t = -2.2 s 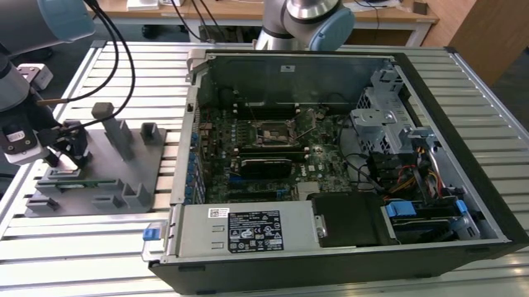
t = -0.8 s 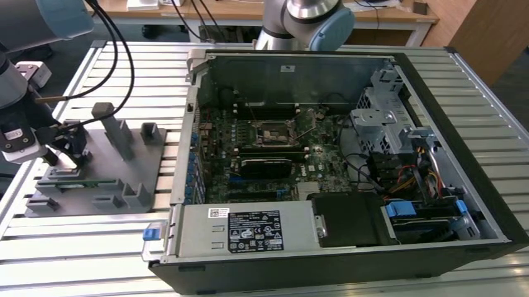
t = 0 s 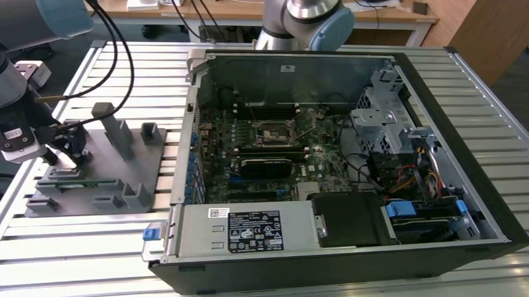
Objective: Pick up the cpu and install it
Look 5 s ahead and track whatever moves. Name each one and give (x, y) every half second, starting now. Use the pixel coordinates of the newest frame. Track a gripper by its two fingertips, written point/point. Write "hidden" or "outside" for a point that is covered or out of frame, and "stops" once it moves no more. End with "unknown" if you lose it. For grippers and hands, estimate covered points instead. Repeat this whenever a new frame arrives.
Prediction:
square silver CPU: (66, 161) (65, 160) (64, 160) (64, 159) (63, 159) (63, 158) (62, 158) (60, 155) (58, 153) (55, 150) (53, 147)
gripper: (83, 167)/(61, 167) (83, 166)/(60, 166) (82, 165)/(60, 165) (82, 165)/(59, 165) (81, 164)/(59, 164) (81, 164)/(58, 164) (81, 164)/(58, 164) (80, 162)/(57, 163) (77, 159)/(54, 159) (75, 156)/(52, 156) (73, 153)/(49, 154)

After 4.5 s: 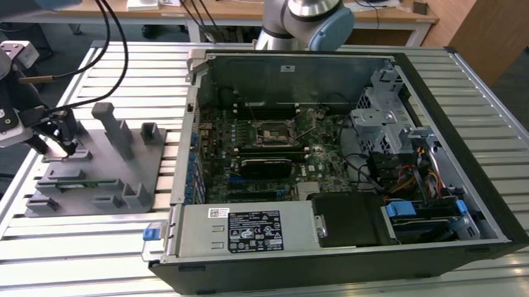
square silver CPU: (55, 150) (53, 147) (51, 144) (48, 142) (46, 140) (45, 138) (42, 135) (39, 132) (34, 127) (29, 121) (23, 114)
gripper: (75, 156)/(52, 156) (73, 153)/(49, 154) (70, 150)/(46, 150) (68, 148)/(44, 148) (67, 145)/(42, 145) (65, 143)/(40, 143) (64, 142)/(39, 142) (62, 138)/(37, 138) (59, 133)/(33, 134) (55, 127)/(28, 128) (50, 121)/(23, 121)

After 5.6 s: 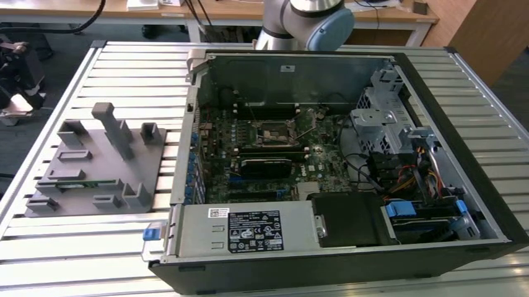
square silver CPU: (17, 105) (11, 97) (5, 89) (1, 82) (0, 78) (0, 78) (1, 78) (5, 78) (9, 78) (14, 78) (20, 78)
gripper: (44, 112)/(16, 113) (39, 105)/(11, 106) (35, 98)/(6, 98) (30, 91)/(0, 91) (27, 87)/outside (27, 87)/outside (30, 87)/outside (34, 87)/(4, 87) (38, 87)/(8, 87) (42, 87)/(13, 87) (49, 87)/(19, 87)

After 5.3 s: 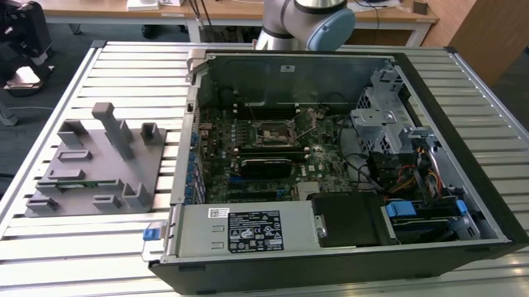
square silver CPU: (24, 78) (34, 78) (43, 78) (53, 78) (62, 78) (70, 78) (78, 78) (84, 78) (91, 78) (97, 78) (103, 78)
gripper: (53, 87)/(23, 87) (61, 87)/(31, 87) (72, 86)/(42, 87) (80, 86)/(51, 87) (88, 86)/(59, 87) (96, 86)/(67, 87) (103, 86)/(74, 87) (109, 86)/(80, 86) (115, 86)/(86, 86) (120, 86)/(92, 86) (126, 86)/(97, 86)

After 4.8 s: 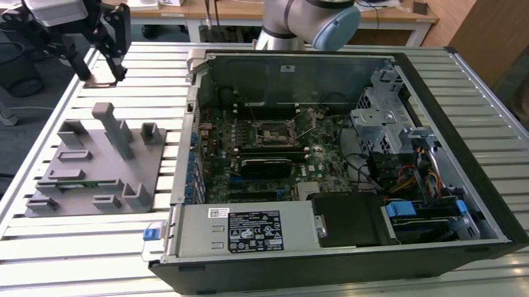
square silver CPU: (100, 78) (108, 78) (116, 78) (123, 78) (133, 78) (143, 78) (153, 78) (164, 78) (174, 78) (188, 78) (196, 78)
gripper: (124, 86)/(95, 86) (130, 86)/(101, 86) (137, 86)/(109, 86) (145, 86)/(116, 86) (154, 85)/(126, 86) (164, 85)/(135, 86) (174, 85)/(146, 86) (184, 85)/(155, 86) (193, 85)/(165, 85) (206, 85)/(178, 85) (220, 85)/(192, 86)

